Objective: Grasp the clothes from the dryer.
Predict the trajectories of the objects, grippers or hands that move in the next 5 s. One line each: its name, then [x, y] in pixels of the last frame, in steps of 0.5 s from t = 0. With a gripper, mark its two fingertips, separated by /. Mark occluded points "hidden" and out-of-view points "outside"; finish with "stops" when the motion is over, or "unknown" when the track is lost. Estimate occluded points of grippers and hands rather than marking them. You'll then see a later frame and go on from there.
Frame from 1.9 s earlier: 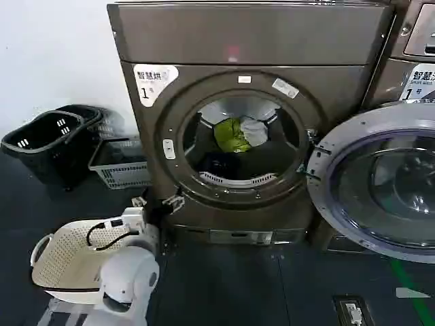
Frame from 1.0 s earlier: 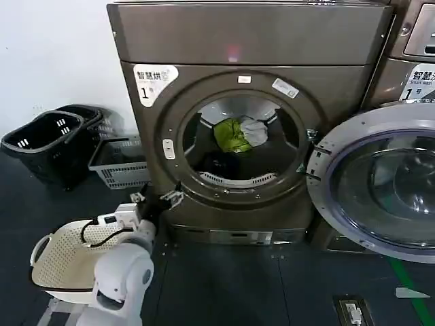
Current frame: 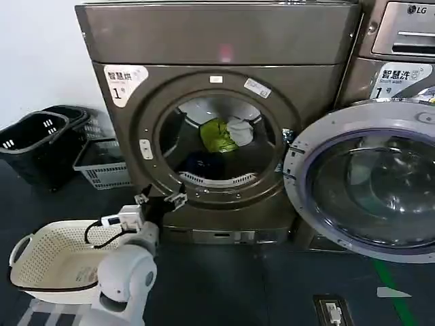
dark blue garment: [203, 165] [195, 165] [190, 165] [188, 165] [187, 166] [187, 166] [187, 166] [186, 169] [185, 174] [184, 178] [182, 184]
robot's left gripper: [153, 182]/[179, 180] [154, 182]/[181, 180] [156, 181]/[182, 180] [157, 181]/[183, 180] [156, 182]/[183, 180] [158, 181]/[184, 179] [159, 179]/[185, 178] stops

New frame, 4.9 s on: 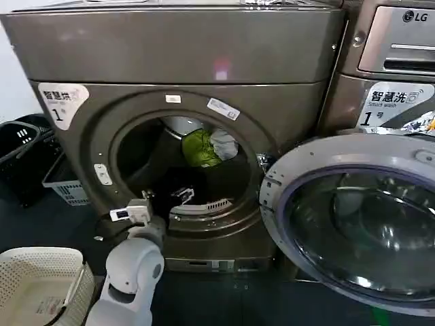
robot's left gripper: [160, 177]/[186, 175] [160, 176]/[187, 174] [165, 172]/[191, 171] [176, 163]/[200, 162] [184, 157]/[206, 157] [186, 141]/[208, 141] [183, 136]/[204, 137] [186, 134]/[206, 136] [200, 132]/[218, 138] [213, 145]/[226, 157] [205, 161]/[212, 177]

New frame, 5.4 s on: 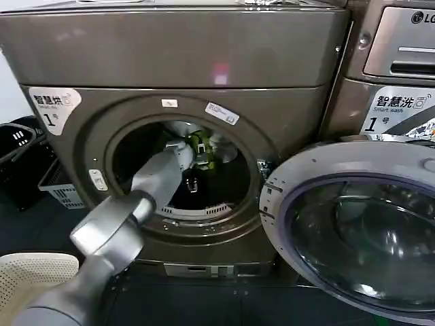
dark blue garment: [181, 187] [181, 187] [181, 187] [181, 188] [180, 189] [181, 189] [184, 188] [195, 185] [206, 178] [208, 164] [203, 156]
robot's left gripper: [197, 171]/[200, 188] [185, 181]/[184, 199] [182, 194]/[181, 203] [180, 206]/[180, 206] [181, 205]/[181, 205] [183, 201]/[183, 201] [190, 194]/[190, 194] [205, 183]/[205, 183] [212, 167]/[212, 167] [211, 146]/[211, 146] [195, 130]/[195, 130]

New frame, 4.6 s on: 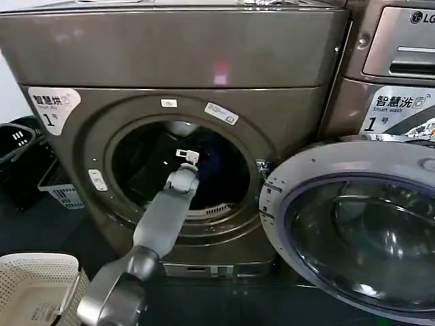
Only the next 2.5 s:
dark blue garment: [207, 161] [202, 155] [198, 151] stops
robot's left gripper: [207, 140]/[207, 140] [193, 129]/[193, 129] [186, 125]/[186, 125] stops

